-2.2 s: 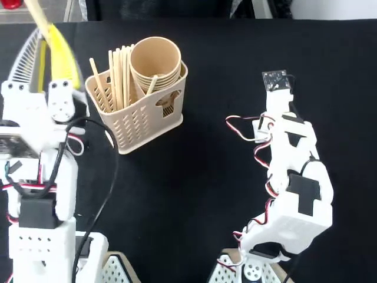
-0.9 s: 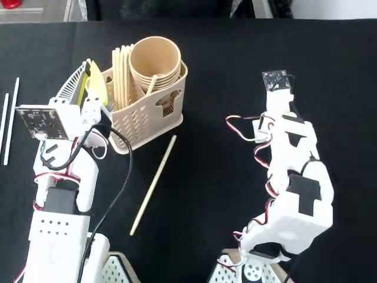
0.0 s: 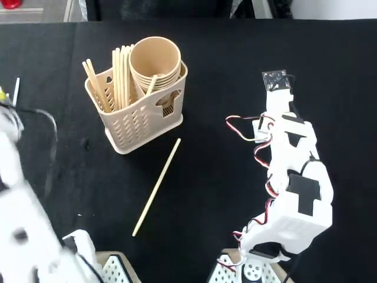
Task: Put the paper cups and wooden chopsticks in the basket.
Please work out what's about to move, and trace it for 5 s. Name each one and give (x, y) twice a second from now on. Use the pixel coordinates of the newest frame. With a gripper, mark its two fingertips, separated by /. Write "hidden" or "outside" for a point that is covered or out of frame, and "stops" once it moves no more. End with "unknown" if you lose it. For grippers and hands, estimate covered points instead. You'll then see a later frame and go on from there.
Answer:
wooden chopstick: hidden (3, 132) (5, 135) (4, 144) hidden (33, 99) (60, 64) (88, 47) (96, 54) (99, 59) (102, 65)
wooden chopstick: (12, 121) (14, 121) (23, 120) (23, 120) (23, 120) hidden (23, 120) stops
left gripper: (0, 93)/(0, 87) outside (0, 134)/(13, 129) (0, 132)/(4, 130) (1, 112)/(7, 109) (9, 84)/(17, 81) (47, 48)/(55, 46) (81, 39)/(88, 37) (89, 45)/(97, 43) (90, 47)/(99, 44) (91, 48)/(102, 46)

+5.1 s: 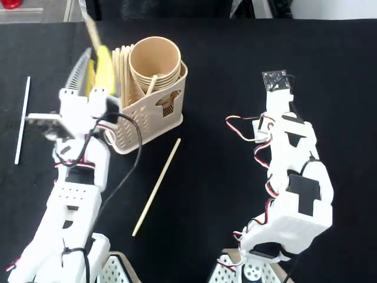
wooden chopstick: (156, 187) (156, 187) (156, 187) (156, 187) (156, 187) (156, 187) (156, 187) (156, 187) (157, 187) (159, 178) (154, 133)
wooden chopstick: (103, 66) (105, 84) (106, 94) (108, 94) (112, 96) (114, 96) (113, 94) stops
stack of paper cups: (156, 68) (156, 68) (156, 68) (156, 68) (161, 73) (157, 71) stops
left gripper: (91, 48)/(103, 46) (102, 84)/(123, 82) (139, 120)/(163, 121) (156, 139)/(178, 142) (160, 140)/(176, 144) (151, 127)/(167, 131) (150, 153)/(167, 159) (150, 178)/(167, 187) (154, 181)/(164, 187) (155, 177)/(161, 180) (143, 143)/(150, 146)

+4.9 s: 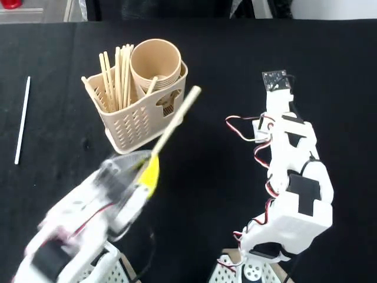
wooden chopstick: (163, 141) (119, 98) (76, 55) (99, 75) (141, 100) stops
left gripper: (150, 152)/(157, 155) (115, 109)/(121, 109) (80, 65)/(86, 63) (57, 72)/(72, 66) (9, 74)/(32, 62) outside outside (0, 136)/(1, 132) (0, 124)/(1, 121) (0, 105)/(0, 101) (9, 83)/(17, 79)

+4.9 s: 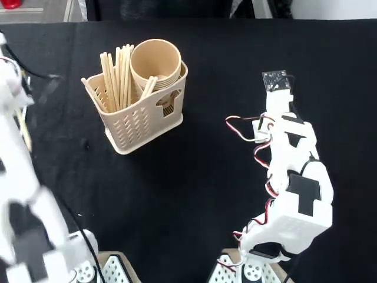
wooden chopstick: (15, 103) (29, 90) (86, 70) (79, 61) (77, 52) (100, 85) (104, 107) stops
left gripper: (6, 81)/(14, 78) (19, 88)/(29, 84) (84, 75)/(91, 74) (78, 67)/(85, 67) (75, 57)/(83, 55) (55, 58)/(72, 51) (24, 73)/(46, 65) (13, 98)/(34, 92) (15, 110)/(27, 106) (13, 105)/(17, 102) (0, 97)/(0, 94)

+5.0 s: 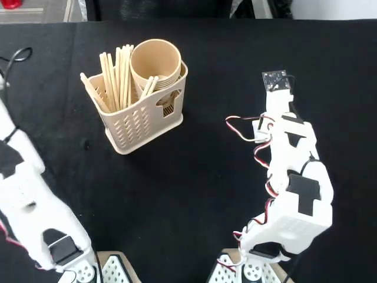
wooden chopstick: hidden (18, 104) (25, 47) (75, 46) (92, 70) (100, 94) stops
left gripper: (0, 97)/(0, 94) (3, 66)/(11, 62) (15, 39)/(23, 36) (68, 39)/(75, 37) (84, 49)/(102, 45) (90, 58)/(118, 51) outside outside outside outside outside

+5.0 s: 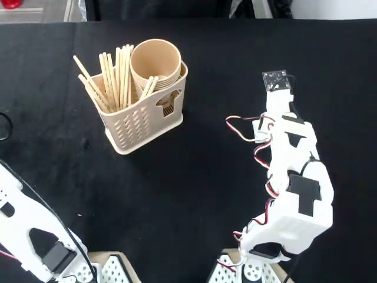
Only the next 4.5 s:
wooden chopstick: hidden hidden (13, 152) (14, 150) (15, 157) hidden hidden hidden hidden (15, 79)
left gripper: outside (0, 159)/(0, 152) (5, 171)/(18, 166) (10, 172)/(26, 167) (0, 149)/(21, 140) (3, 143)/(26, 134) (6, 138)/(27, 130) (8, 137)/(16, 133) outside (1, 62)/(4, 59)

